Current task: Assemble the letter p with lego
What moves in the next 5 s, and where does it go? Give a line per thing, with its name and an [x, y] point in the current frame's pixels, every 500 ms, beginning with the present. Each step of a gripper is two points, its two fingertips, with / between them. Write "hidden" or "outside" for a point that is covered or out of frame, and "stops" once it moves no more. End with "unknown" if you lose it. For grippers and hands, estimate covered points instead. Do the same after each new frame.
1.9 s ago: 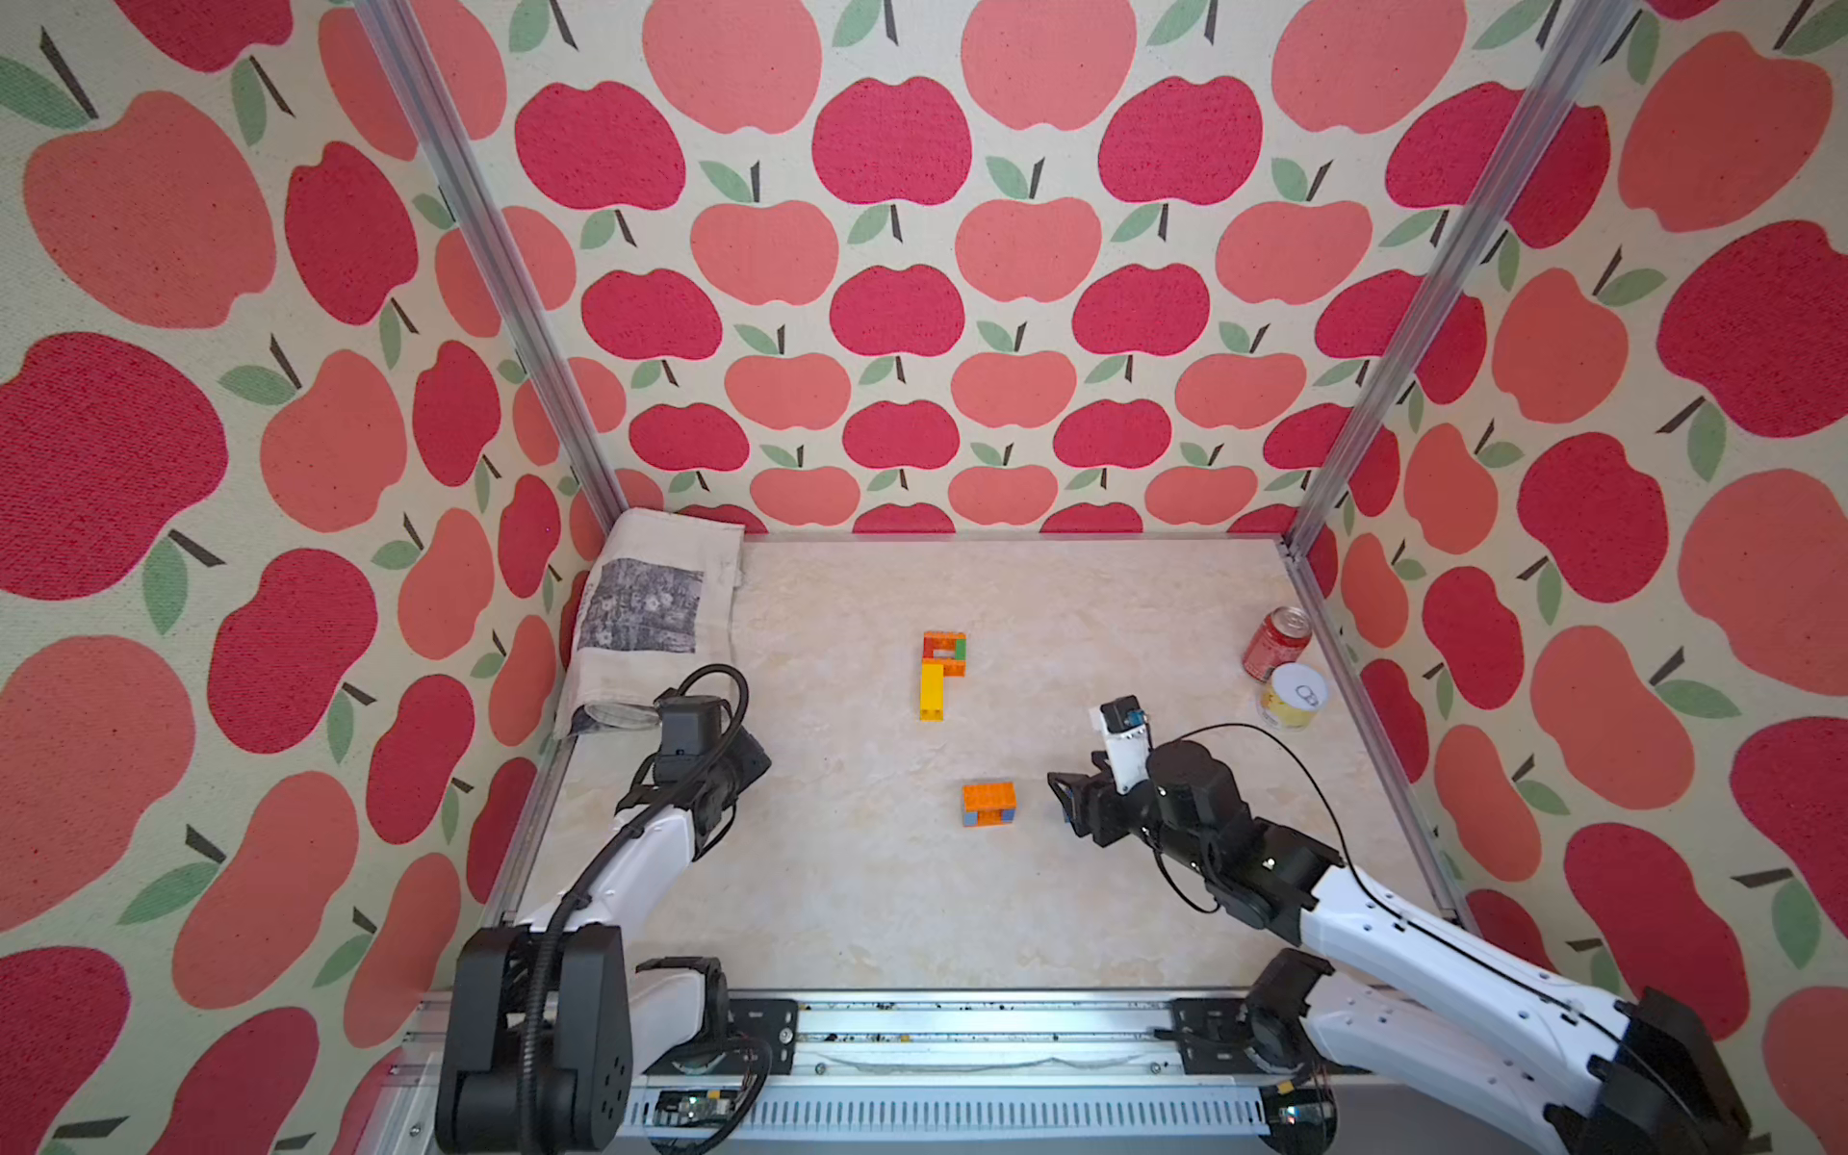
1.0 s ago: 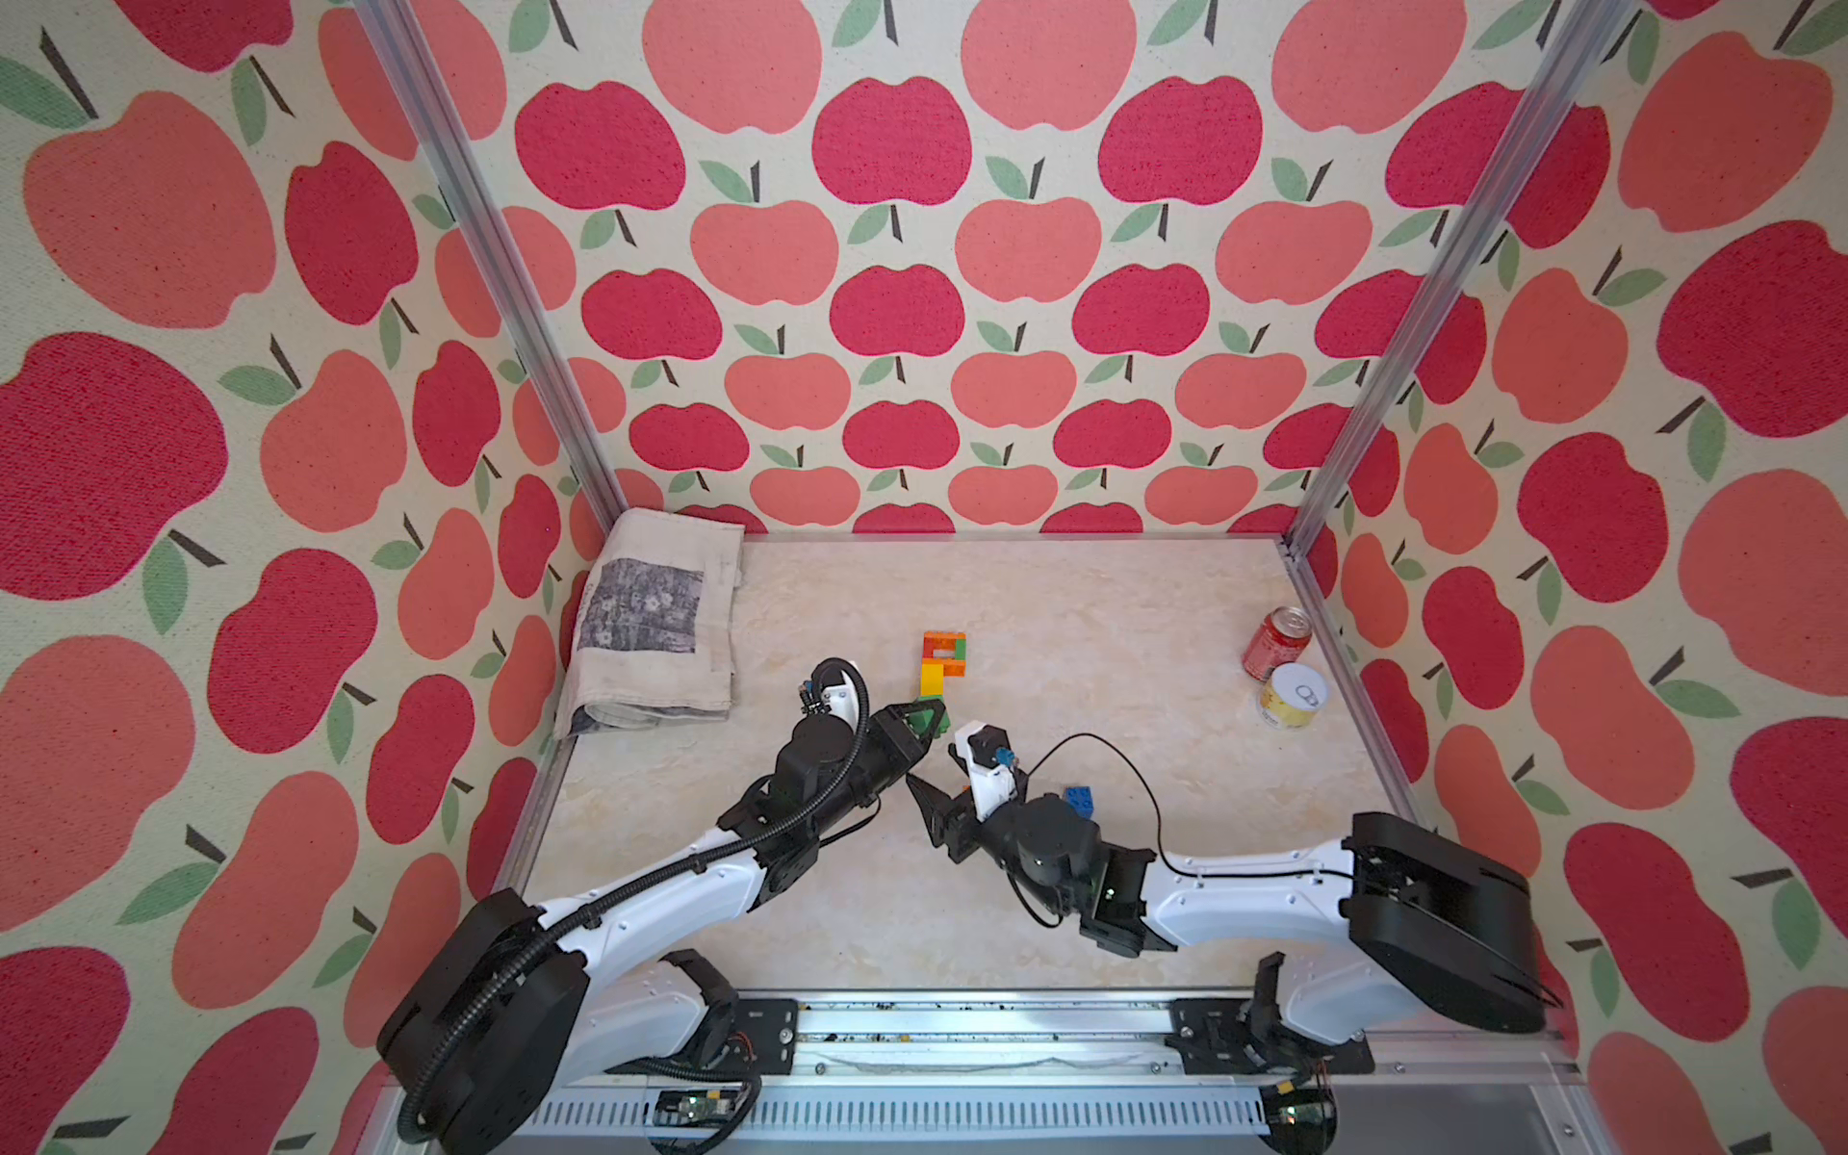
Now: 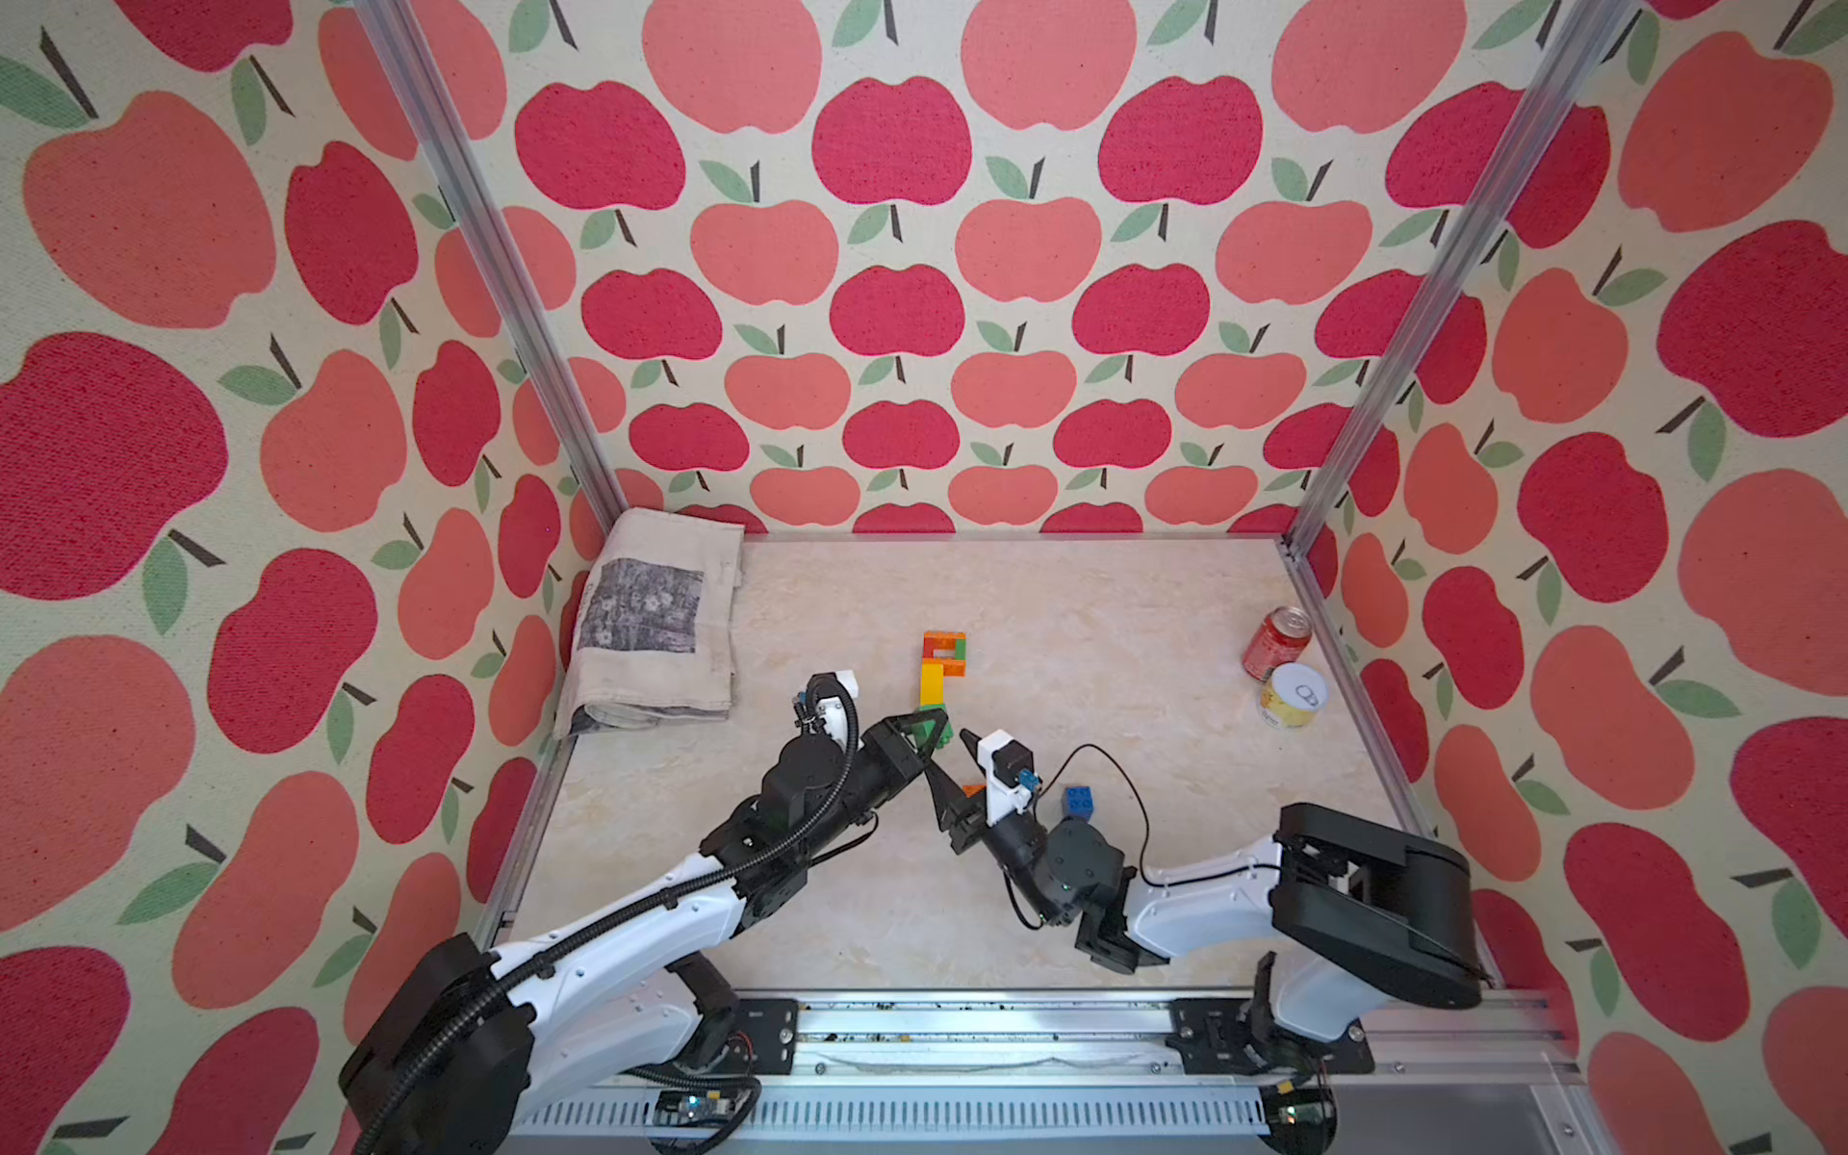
green lego brick: [927, 733] [933, 720] [938, 710] [950, 696] [956, 713] [950, 742] [955, 745] stops
robot's right gripper: [924, 755]/[961, 733] [920, 740]/[955, 722] [927, 728]/[952, 715] [942, 714]/[964, 704] [947, 734]/[968, 721] [942, 761]/[961, 745] stops

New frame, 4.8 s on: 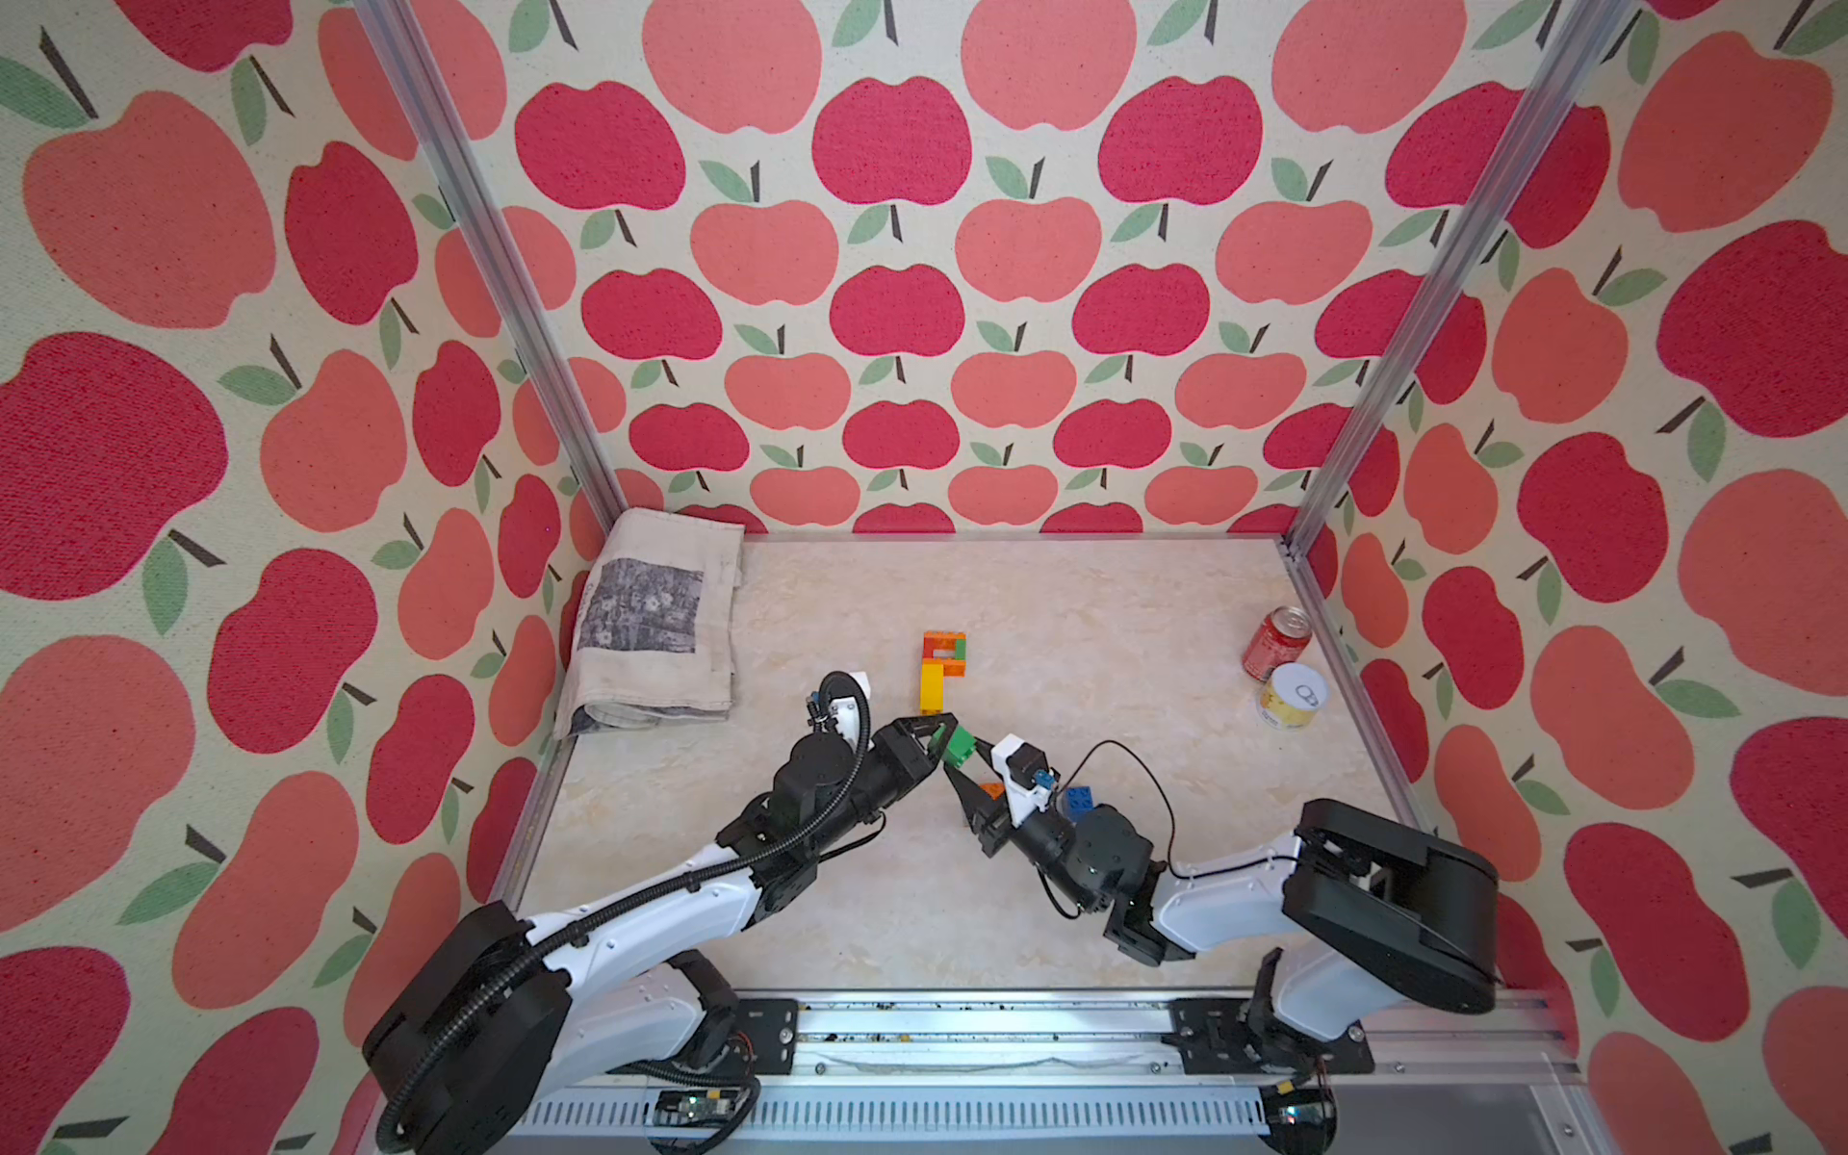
green lego brick: [956, 745] [977, 722] [999, 699] hidden [1089, 791] stops
robot's left gripper: [941, 729]/[953, 718] [940, 730]/[953, 717] [851, 721]/[881, 704] [773, 752]/[819, 739] [753, 766]/[806, 756] stops
robot's right gripper: [946, 764]/[973, 741] [945, 756]/[966, 738] [994, 714]/[1017, 701] [1070, 770]/[1094, 760] [1079, 798]/[1103, 792] stops

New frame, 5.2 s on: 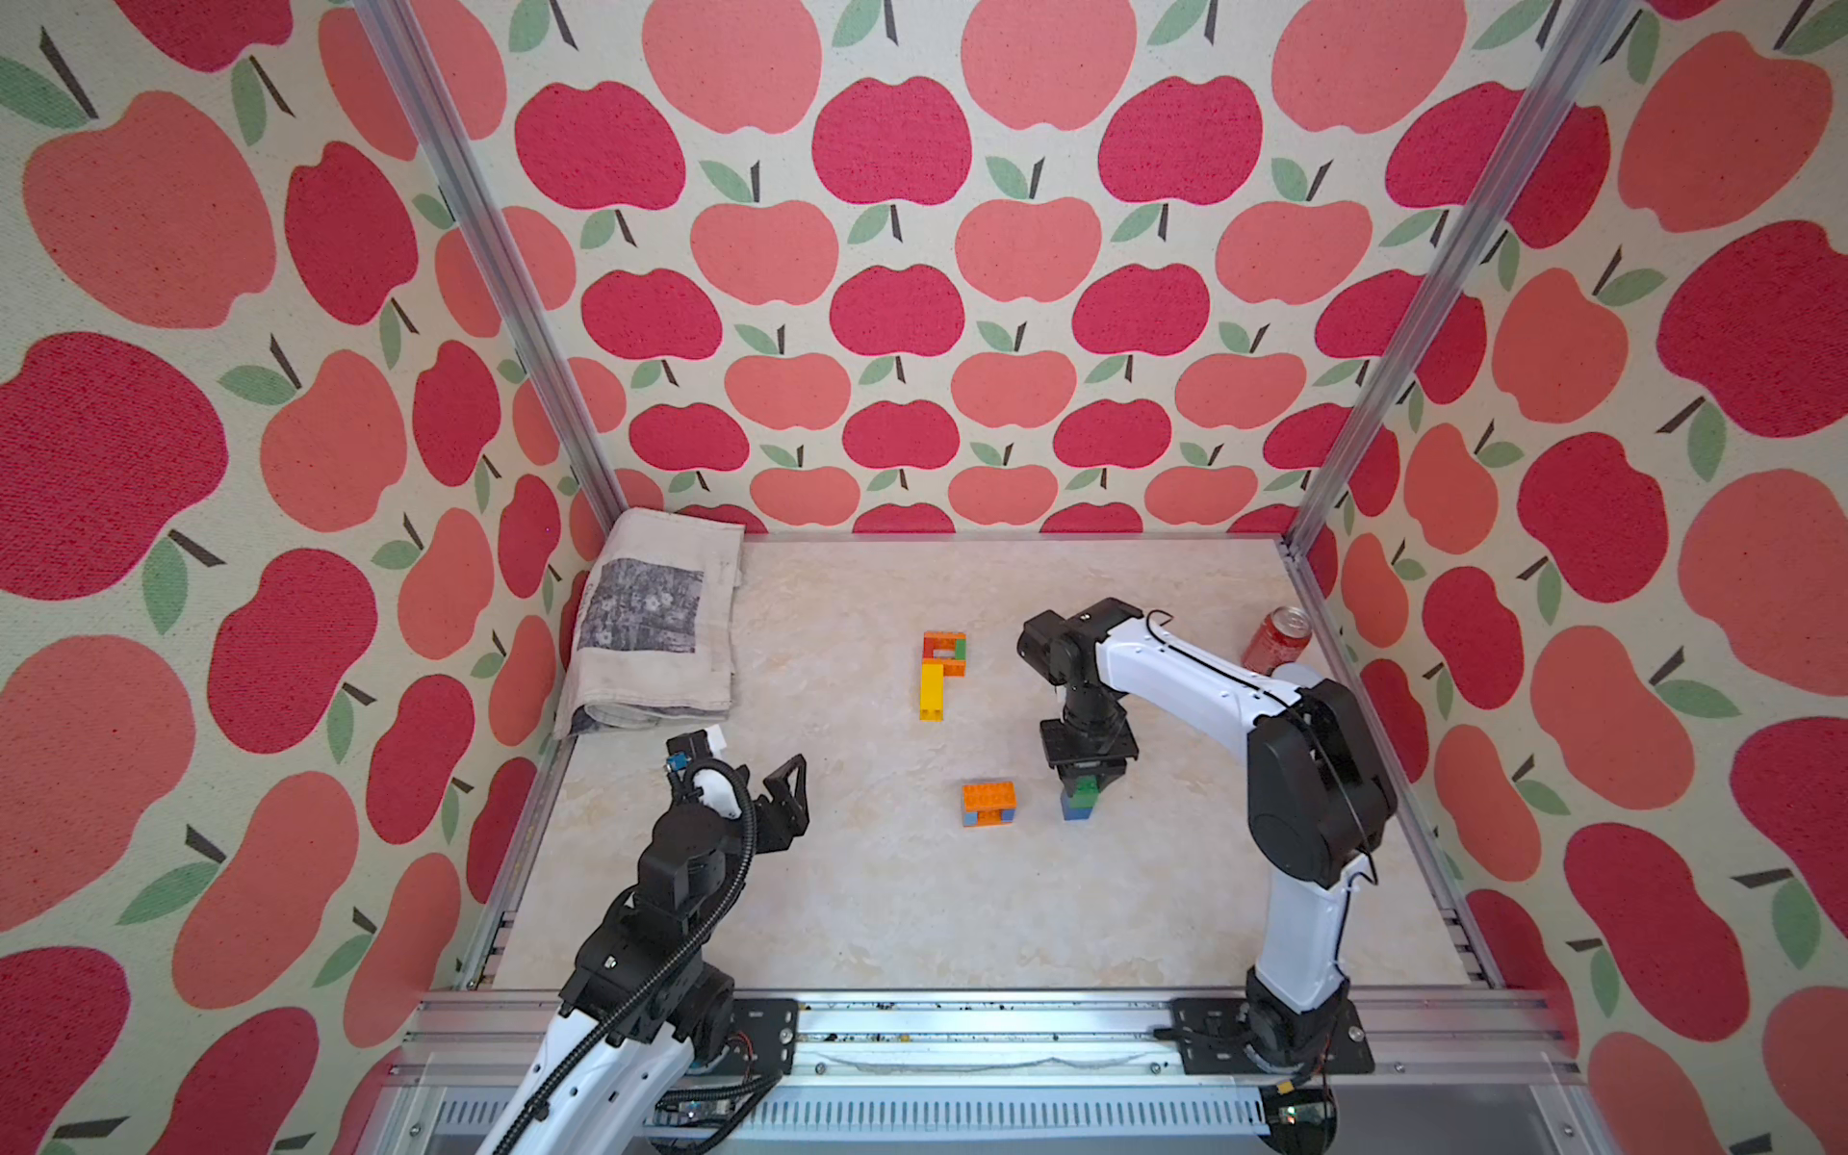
orange and blue lego assembly: [988, 803] [988, 803] [988, 803] [988, 803] [988, 802] [992, 797] [996, 792] [1045, 745] [1091, 754] [1101, 762] [1104, 766]
robot's left gripper: [746, 770]/[801, 759] [760, 773]/[814, 764] [824, 755]/[875, 756] [926, 763]/[967, 799] [972, 776]/[994, 820] [976, 792]/[986, 821] [978, 789]/[985, 813] [1027, 721]/[1036, 746] [1080, 746]/[1090, 771] [1090, 749]/[1100, 774] [1091, 756]/[1099, 781]
robot's right gripper: [1070, 792]/[1096, 789] [1071, 792]/[1096, 789] [1061, 788]/[1100, 782] [1093, 770]/[1136, 761] [1130, 769]/[1173, 757] [1132, 770]/[1175, 756] [1160, 762]/[1205, 753] [1177, 776]/[1223, 771] stops

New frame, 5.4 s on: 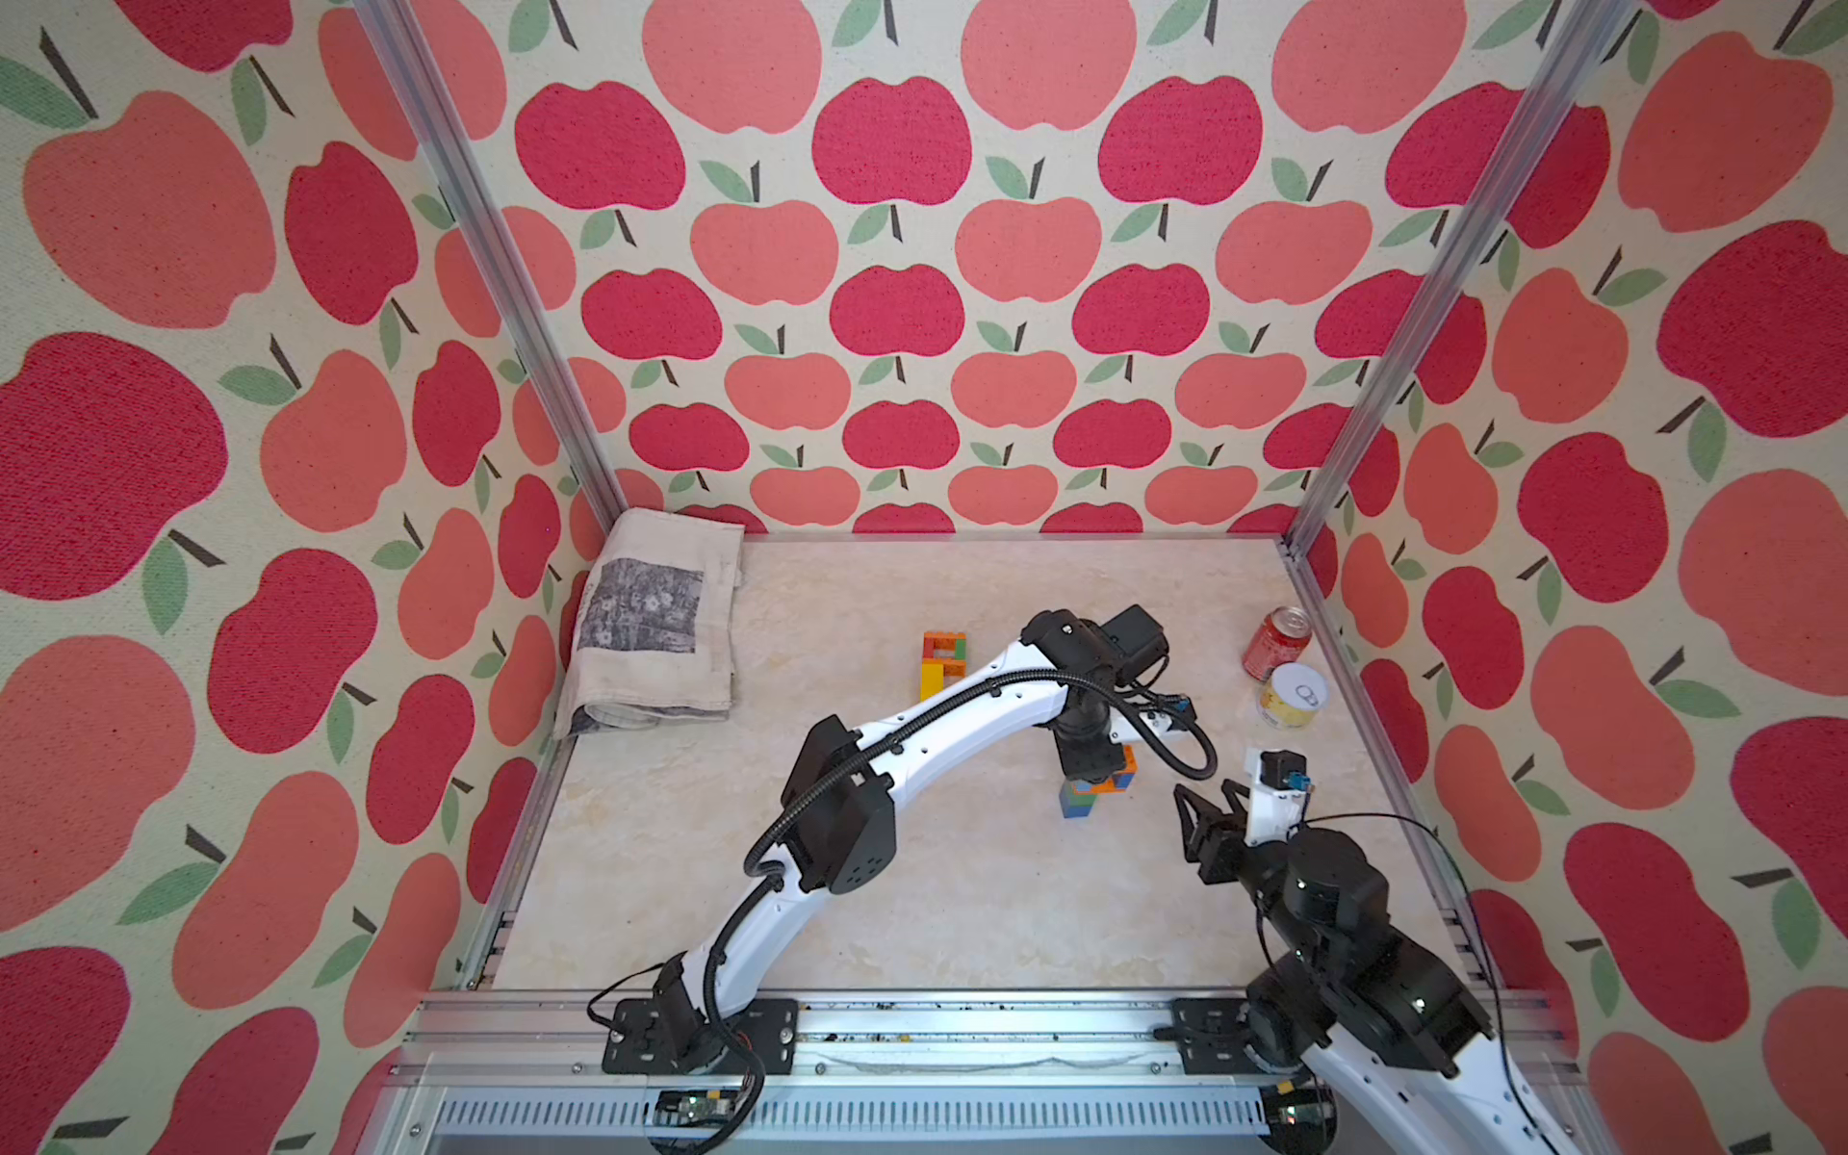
robot's left gripper: [1094, 756]/[1100, 781] [1094, 751]/[1100, 776] [1088, 755]/[1097, 779] [1087, 758]/[1097, 782] [1092, 758]/[1103, 782] [1096, 762]/[1104, 787] [1094, 769]/[1096, 795] [1098, 774]/[1099, 802] [1077, 786]/[1080, 821] [1073, 765]/[1085, 822] [1079, 774]/[1090, 808]
robot's right gripper: [1176, 789]/[1222, 785] [1175, 790]/[1221, 786] [1175, 790]/[1221, 787] [1175, 790]/[1220, 787] [1158, 795]/[1202, 790] [1121, 787]/[1172, 775] [1124, 771]/[1173, 765] [1116, 766]/[1160, 762] stops

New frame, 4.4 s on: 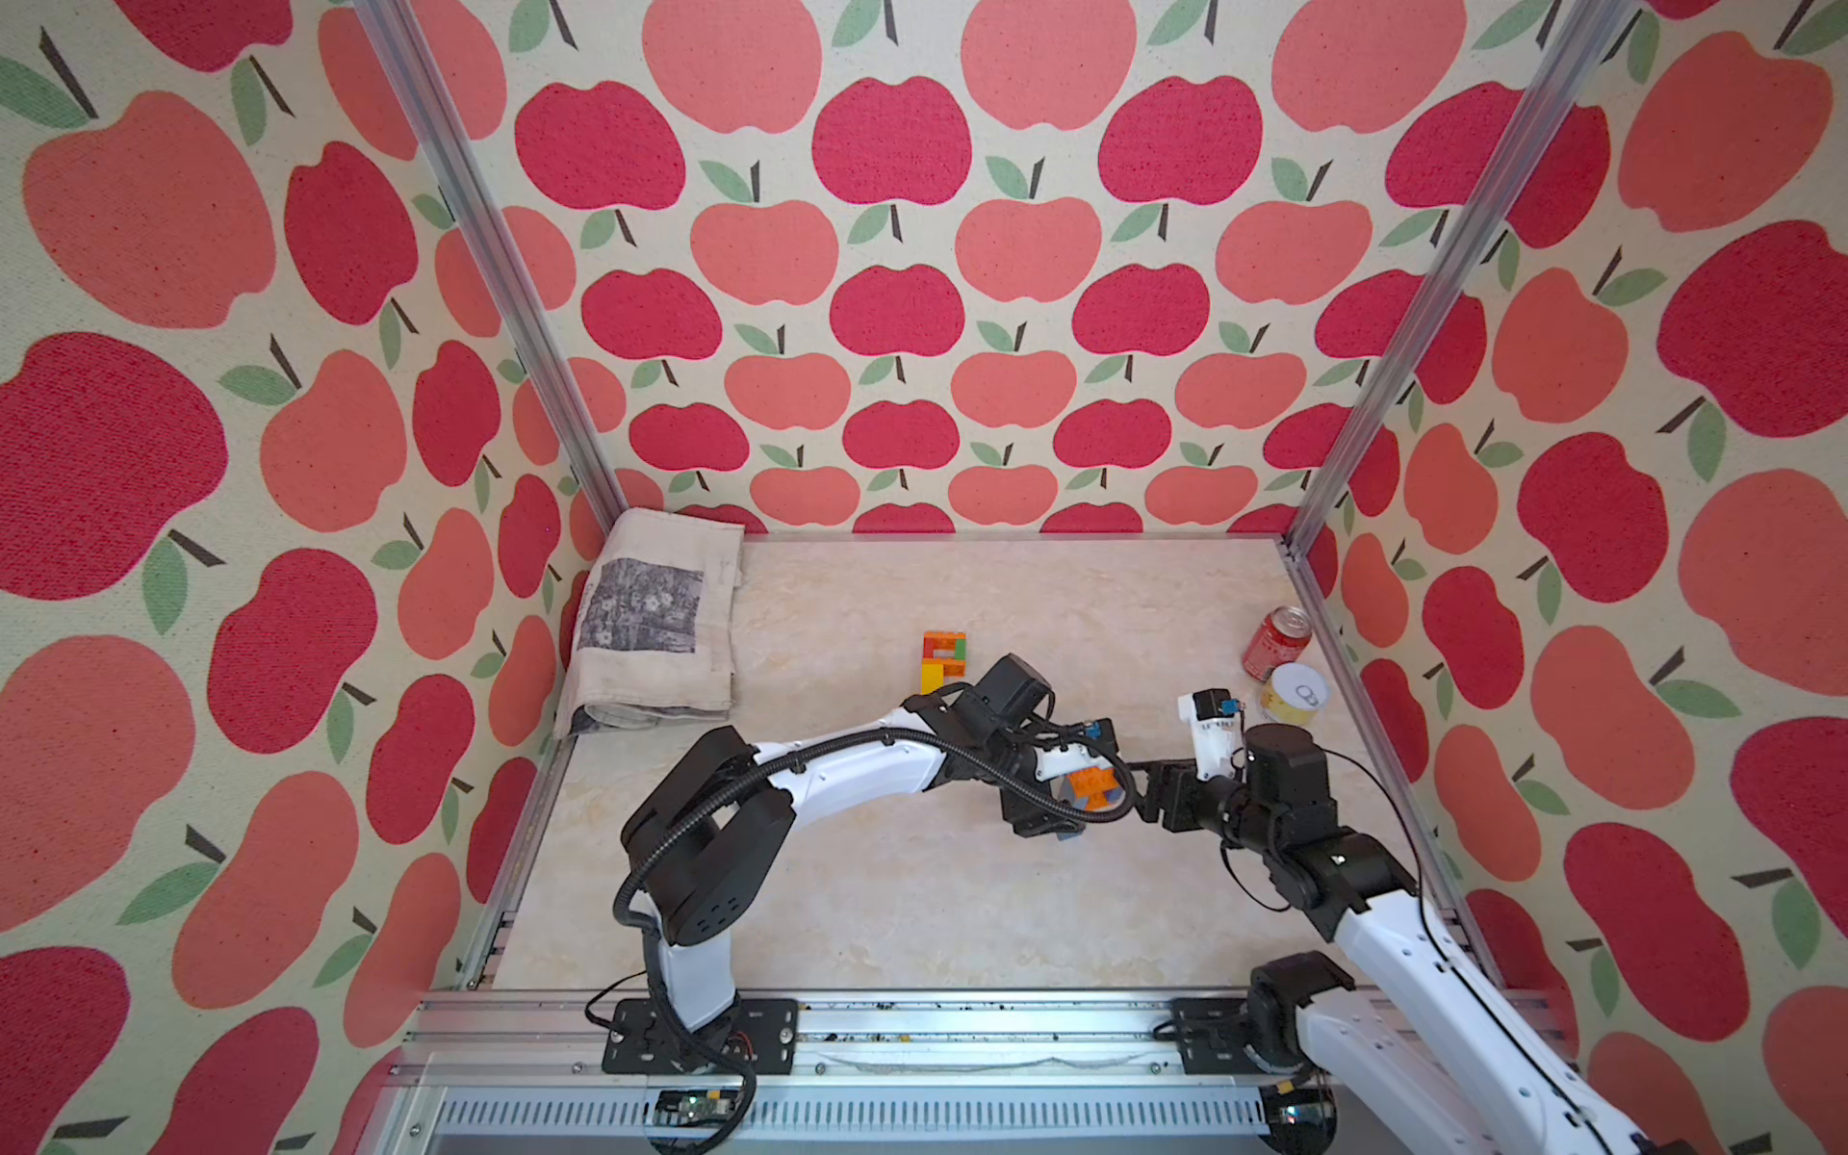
green lego brick: hidden [1071, 811] [1071, 817] [1070, 818] [1068, 817] [1068, 816] [1063, 801] [1045, 754] stops
blue lego brick: [1068, 826] [1068, 828] [1068, 830] [1067, 832] [1066, 833] [1066, 834] [1063, 819] [1052, 775] stops
orange and blue lego assembly: [1089, 785] [1087, 785] [1084, 794] [1079, 800] [1078, 801] [1079, 798] [1070, 772] [1042, 714] stops
robot's left gripper: [1071, 771]/[1081, 827] [1077, 769]/[1089, 809] [1076, 789]/[1082, 817] [1073, 791]/[1077, 818] [1074, 794]/[1077, 821] [1077, 796]/[1079, 823] [1063, 769]/[1071, 793] [1025, 718]/[1043, 727] [1024, 721]/[1042, 724] stops
robot's right gripper: [1116, 769]/[1156, 767] [1113, 766]/[1152, 764] [1112, 768]/[1150, 765] [1110, 775]/[1146, 771] [1097, 779]/[1138, 769] [1095, 785]/[1137, 775] [1119, 776]/[1160, 762] [1080, 781]/[1112, 765] [1052, 777]/[1078, 757] stops

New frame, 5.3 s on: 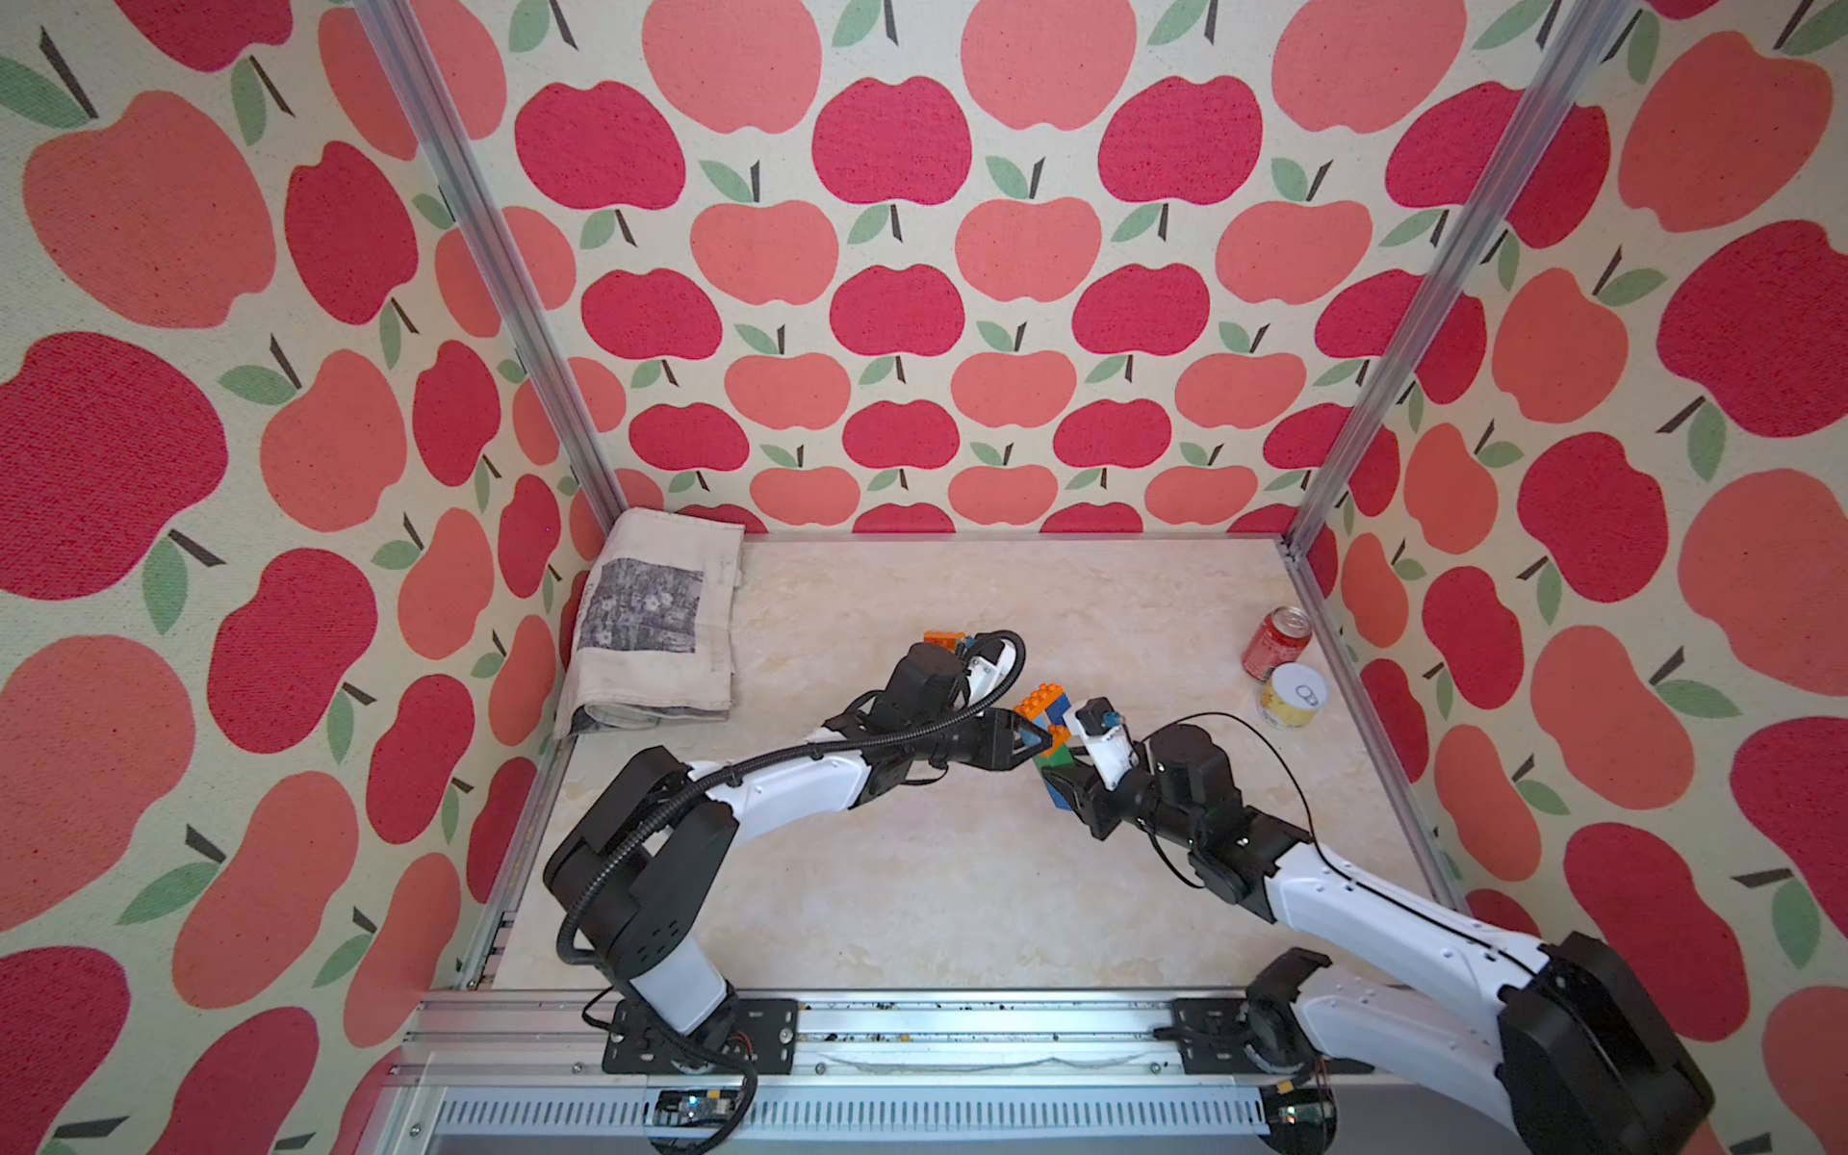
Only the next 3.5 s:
green lego brick: [1057, 762] [1057, 757] [1051, 702] hidden [1042, 679] stops
blue lego brick: [1066, 788] [1066, 785] [1055, 727] [1046, 702] stops
orange and blue lego assembly: [1042, 716] [1042, 710] [1048, 660] stops
robot's left gripper: [1033, 737]/[1050, 741] [1007, 723]/[1045, 732] [862, 700]/[916, 707] [774, 721]/[839, 725] [746, 723]/[814, 721] [671, 710]/[745, 698] stops
robot's right gripper: [1045, 771]/[1062, 754] [1045, 761]/[1063, 747] [1039, 697]/[1061, 693] [1031, 677]/[1054, 676] [1037, 680]/[1075, 677] [1163, 707]/[1211, 697] [1193, 695]/[1253, 694] [1172, 687]/[1240, 682]

